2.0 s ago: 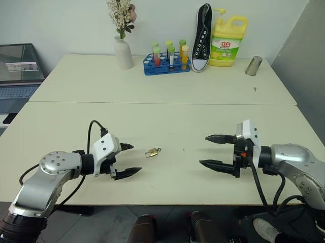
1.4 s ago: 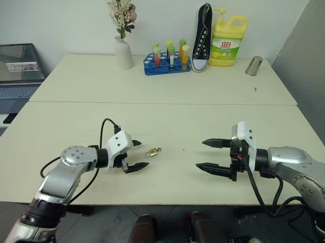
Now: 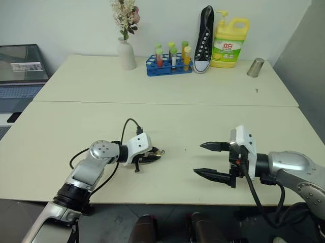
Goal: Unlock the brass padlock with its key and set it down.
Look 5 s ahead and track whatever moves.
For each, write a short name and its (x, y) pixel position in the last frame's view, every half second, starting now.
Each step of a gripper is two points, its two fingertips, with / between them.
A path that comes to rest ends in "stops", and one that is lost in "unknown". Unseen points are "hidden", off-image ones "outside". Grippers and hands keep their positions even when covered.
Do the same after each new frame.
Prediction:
brass padlock: (155, 154) (179, 137) (182, 135) (181, 135) (180, 134) (180, 136) (179, 136) (177, 135) (176, 135) stops
small metal key: (162, 152) (188, 137) (192, 135) (191, 135) (190, 135) (190, 136) (189, 136) (188, 135) (186, 135) stops
left gripper: (159, 149)/(161, 157) (186, 132)/(185, 140) (190, 130)/(188, 138) (189, 130)/(187, 138) (187, 130)/(186, 137) (188, 131)/(186, 139) (187, 132)/(185, 139) (185, 131)/(183, 138) (184, 130)/(182, 137) stops
right gripper: (200, 145)/(193, 170) (214, 139)/(203, 159) (210, 133)/(200, 150) (200, 133)/(193, 144) (189, 133)/(187, 138) (188, 135)/(188, 136) (188, 135)/(187, 137) (186, 135)/(185, 136) (190, 134)/(186, 142) (190, 132)/(184, 143) (183, 130)/(179, 136)

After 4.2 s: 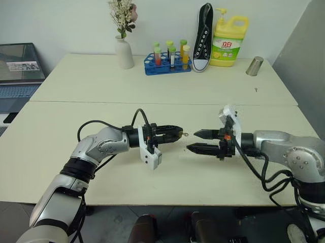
brass padlock: (176, 134) (175, 134) (175, 134) (178, 132) (182, 131) (183, 130) (181, 131) (182, 131) (182, 133) (182, 136) (182, 137)
left gripper: (183, 129)/(181, 137) (183, 129)/(181, 137) (183, 129)/(181, 137) (178, 118)/(178, 127) (173, 107)/(175, 116) (171, 105)/(173, 112) (175, 125)/(176, 128) (177, 131)/(178, 133) (174, 131)/(175, 132) (177, 135)/(177, 137) (180, 139)/(180, 141)
right gripper: (193, 134)/(186, 147) (187, 131)/(182, 140) (181, 131)/(179, 135) (184, 130)/(181, 134) (186, 130)/(184, 133) (187, 130)/(185, 133) (185, 130)/(183, 134) (186, 130)/(184, 134) (186, 132)/(184, 136) (187, 134)/(185, 139) (187, 136)/(185, 141)

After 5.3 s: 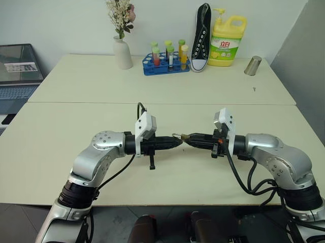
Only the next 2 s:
brass padlock: (182, 137) (182, 137) (184, 141) (186, 148) (184, 150)
left gripper: (182, 141)/(182, 142) (182, 132)/(182, 134) (175, 136)/(173, 146) (167, 141)/(164, 165) (169, 141)/(166, 168)
right gripper: (187, 136)/(185, 141) (187, 136)/(185, 141) (188, 140)/(187, 145) (190, 148)/(188, 152) (187, 151)/(186, 153)

